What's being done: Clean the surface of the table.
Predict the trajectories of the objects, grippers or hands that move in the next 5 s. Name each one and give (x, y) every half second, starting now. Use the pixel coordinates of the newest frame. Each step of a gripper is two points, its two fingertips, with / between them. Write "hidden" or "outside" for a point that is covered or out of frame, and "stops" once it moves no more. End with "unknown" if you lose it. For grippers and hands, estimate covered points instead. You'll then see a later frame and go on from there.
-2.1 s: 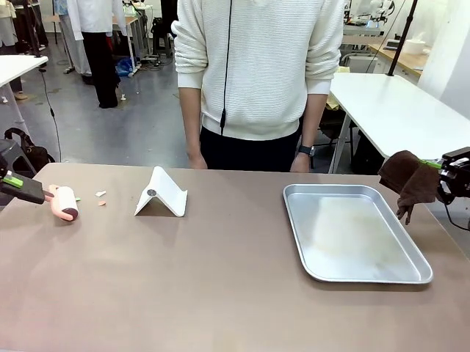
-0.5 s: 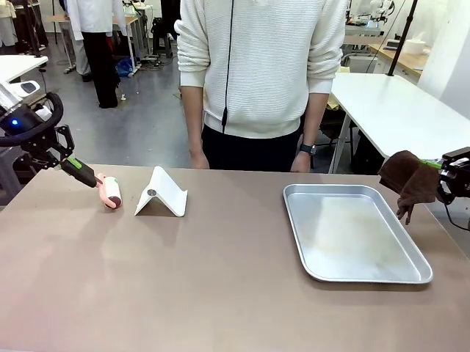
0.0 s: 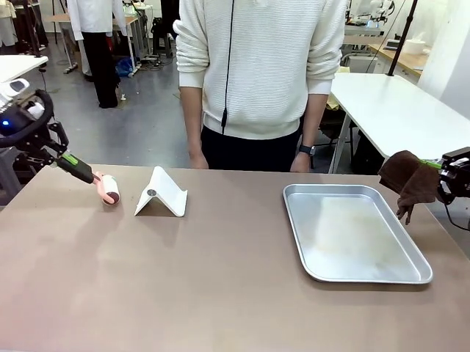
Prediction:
pink lint roller with black handle: (90, 179) (50, 167) (18, 194) (5, 209) (4, 208) (12, 203) (50, 180) (88, 156) (134, 150) (156, 163) (160, 164)
brown cloth: (409, 182) (409, 182) (409, 182) (409, 182) (409, 182) (400, 181) (352, 176) (305, 172) (254, 186) (249, 199) (250, 200)
green paper scrap: hidden hidden (33, 195) (32, 195) (32, 194) (40, 190) (85, 171) (130, 152) (174, 150) (183, 162) (187, 163)
robot's left gripper: (77, 165)/(71, 170) (23, 152)/(20, 159) outside outside outside outside outside (27, 119)/(27, 129) (109, 133)/(104, 139) (140, 147)/(134, 153) (146, 147)/(139, 153)
robot's right gripper: (419, 167)/(421, 163) (419, 167)/(421, 163) (419, 167)/(421, 163) (419, 167)/(421, 163) (419, 167)/(421, 163) (419, 167)/(421, 163) (402, 155)/(404, 151) (331, 131)/(332, 127) (258, 169)/(258, 165) (249, 184)/(249, 181) (250, 185)/(250, 182)

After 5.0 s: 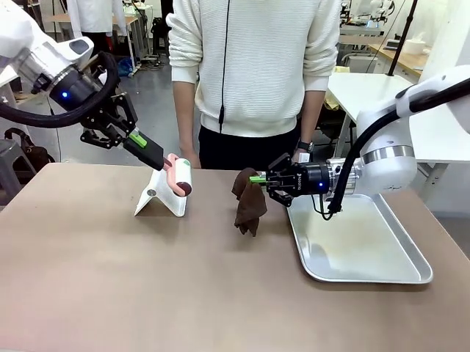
pink lint roller with black handle: (160, 164) (163, 167) (166, 171) (168, 175) (170, 178) (171, 179) (171, 180) (172, 182) (171, 183) stops
brown cloth: (250, 200) (248, 203) (248, 209) (249, 215) (250, 221) (250, 222) stops
green paper scrap: (187, 163) (189, 167) (189, 171) (188, 176) (187, 180) (188, 181) stops
robot's left gripper: (146, 147)/(139, 153) (148, 149)/(141, 155) (156, 151)/(149, 155) (161, 153)/(153, 157) (163, 159)/(155, 163) (165, 160)/(158, 163) (167, 162)/(160, 165) (164, 164)/(157, 167) (163, 166)/(156, 169) (166, 160)/(143, 170) (165, 156)/(139, 168)
robot's right gripper: (250, 185)/(250, 182) (248, 186)/(248, 183) (251, 198)/(250, 195) (251, 207)/(249, 204) (248, 210)/(246, 208) (246, 213)/(244, 210) (246, 214)/(244, 211) (247, 214)/(245, 212) (246, 215)/(244, 213) (255, 221)/(241, 204) (256, 223)/(241, 204)

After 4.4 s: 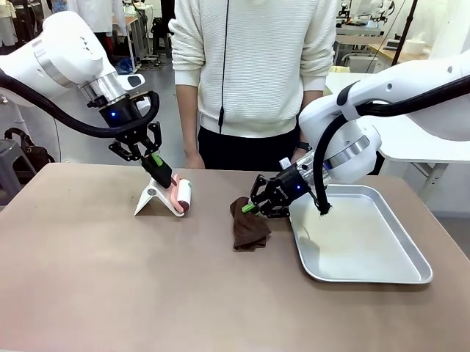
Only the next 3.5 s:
robot's left gripper: (168, 158)/(141, 170) (165, 158)/(141, 169) (161, 150)/(132, 164) (138, 146)/(112, 167) (50, 139)/(58, 174) (26, 137)/(42, 175) (20, 165)/(27, 200) (20, 166)/(27, 201)
robot's right gripper: (256, 222)/(240, 203) (257, 223)/(240, 202) (260, 224)/(241, 200) (286, 201)/(272, 173) (322, 179)/(329, 138) (338, 201)/(349, 163) (384, 202)/(400, 168) (386, 204)/(402, 170)

